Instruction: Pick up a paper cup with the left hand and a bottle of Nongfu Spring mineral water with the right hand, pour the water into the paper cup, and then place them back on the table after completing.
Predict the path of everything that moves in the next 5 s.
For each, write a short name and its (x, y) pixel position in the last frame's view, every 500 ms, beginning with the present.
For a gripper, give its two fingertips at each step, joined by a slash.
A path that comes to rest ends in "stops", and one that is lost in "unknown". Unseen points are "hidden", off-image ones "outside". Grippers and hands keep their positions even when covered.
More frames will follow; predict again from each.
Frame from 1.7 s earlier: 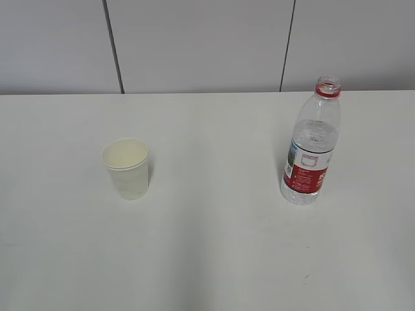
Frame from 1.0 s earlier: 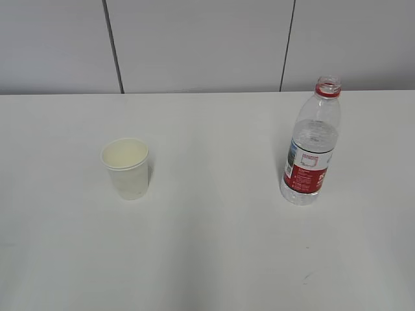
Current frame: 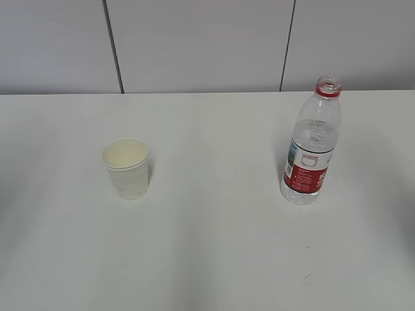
robot's left gripper: outside outside outside/(1, 128) (25, 145)/(49, 154) (51, 189)/(72, 198) (58, 192)/(78, 201) (80, 160)/(111, 171) (96, 177)/(125, 187) (115, 184)/(141, 194) (122, 166)/(147, 175) (126, 167)/(146, 174)
robot's right gripper: outside outside (406, 123)/outside (400, 116)/outside (388, 109)/outside (388, 107)/outside (389, 105)/outside (389, 104)/outside (387, 107)/outside stops

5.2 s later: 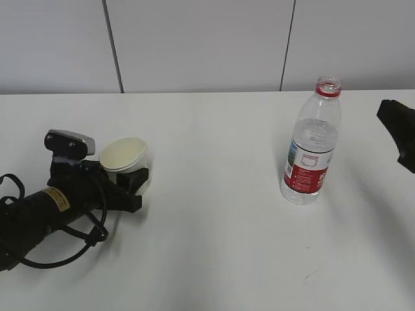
white paper cup: (126, 167) (126, 167) (126, 167) (126, 167) (126, 167) (126, 167) (126, 167) (126, 167) (128, 167) (132, 171) (140, 177)
clear water bottle with red label: (311, 145) (311, 145) (311, 145) (312, 145) (309, 139) (305, 134) (302, 133) (300, 132) stops
robot's left gripper: (127, 168)/(145, 174) (127, 168)/(145, 173) (127, 168)/(145, 173) (128, 168)/(145, 173) (128, 168)/(145, 173) (128, 168)/(145, 173) (128, 168)/(145, 173) (128, 167)/(145, 173) (129, 168)/(147, 175) (132, 169)/(149, 176) (145, 177)/(160, 186)
robot's right gripper: (387, 107)/outside (369, 124)/(408, 115) (338, 146)/(377, 138) (310, 158)/(342, 153) (300, 153)/(330, 148) (288, 142)/(317, 137) (284, 144)/(311, 137) (282, 144)/(312, 137) (276, 134)/(305, 127) (280, 133)/(300, 128) (281, 136)/(301, 128)

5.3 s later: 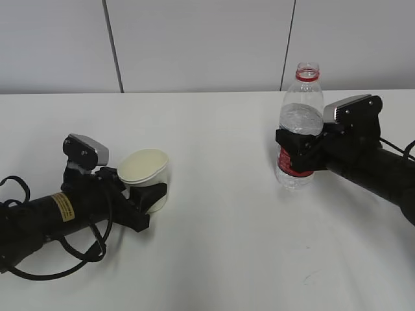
white paper cup: (145, 180) (149, 182) (159, 176) (175, 165) (191, 155) (197, 151) (197, 149) stops
clear water bottle with red label: (300, 130) (296, 129) (287, 123) (279, 114) (276, 104) (273, 98) (270, 95) (268, 93) (266, 92) stops
robot's left gripper: (148, 180)/(163, 189) (152, 183)/(166, 193) (164, 177)/(177, 187) (182, 159)/(193, 169) (201, 153)/(212, 165) (202, 151)/(213, 163) (200, 148)/(212, 159) stops
robot's right gripper: (281, 136)/(300, 128) (279, 138)/(298, 128) (265, 132)/(283, 118) (265, 122)/(282, 105) (260, 113)/(273, 93) (262, 109)/(273, 86) (265, 109)/(272, 85) (260, 103)/(265, 77) (265, 102)/(268, 76) stops

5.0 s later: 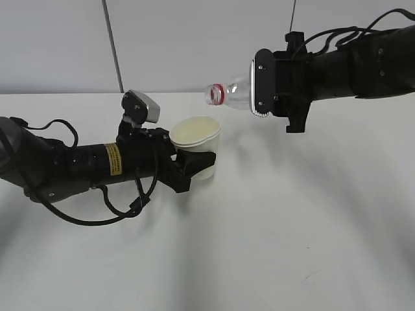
clear water bottle with red label: (263, 91) (263, 91) (260, 90) (261, 86) (262, 83) (262, 82) (262, 82) (262, 82) (262, 82) (262, 82) (265, 83)
robot's right gripper: (266, 102)/(265, 76) (267, 102)/(265, 77) (265, 101)/(262, 75) (267, 91)/(264, 65) (268, 91)/(265, 64) (269, 90)/(265, 64) (269, 90)/(265, 64) (269, 90)/(265, 64) (269, 90)/(266, 63) (268, 90)/(266, 63) (268, 96)/(268, 70)

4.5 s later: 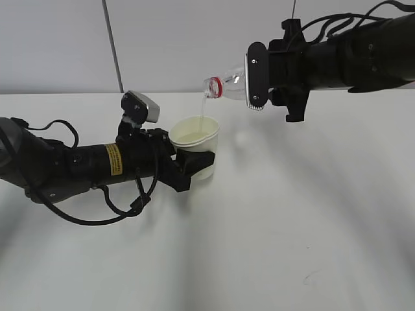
white paper cup: (195, 148) (194, 146) (193, 145) (191, 145) (184, 146) (172, 144) (149, 137) (138, 132) (133, 135) stops
clear water bottle with red label: (262, 82) (265, 83) (268, 84) (272, 82) (280, 79) (288, 77) (298, 76) stops
robot's left gripper: (199, 147)/(211, 157) (198, 145)/(210, 155) (197, 144)/(209, 153) (196, 144)/(209, 154) (192, 148)/(205, 158) (174, 144)/(187, 152) (153, 137)/(166, 144) (138, 128)/(153, 135) (133, 135)/(148, 141) (133, 135)/(149, 140) (129, 136)/(150, 143)
robot's right gripper: (268, 90)/(266, 63) (268, 96)/(268, 70) (265, 96)/(271, 70) (261, 94)/(275, 72) (260, 91)/(278, 74) (271, 88)/(291, 75) (279, 87)/(298, 76) stops

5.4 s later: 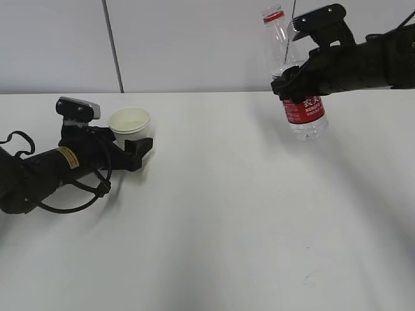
clear water bottle with red label: (297, 76) (302, 74) (306, 73) (297, 73) (282, 78) (276, 87) (278, 92) (280, 96) (282, 100) (286, 101) (287, 102)
robot's left gripper: (127, 135)/(148, 141) (117, 140)/(140, 146) (116, 142)/(139, 148) (116, 140)/(139, 146) (116, 140)/(139, 146) (117, 141)/(140, 147) stops
robot's right gripper: (277, 87)/(297, 77) (277, 87)/(297, 77) (284, 84)/(304, 75) (279, 84)/(298, 76) (262, 86)/(279, 78) (260, 92)/(277, 85) (265, 103)/(283, 98) (266, 106)/(283, 101) (267, 105)/(286, 99) (269, 111)/(292, 105) (270, 113)/(294, 107)

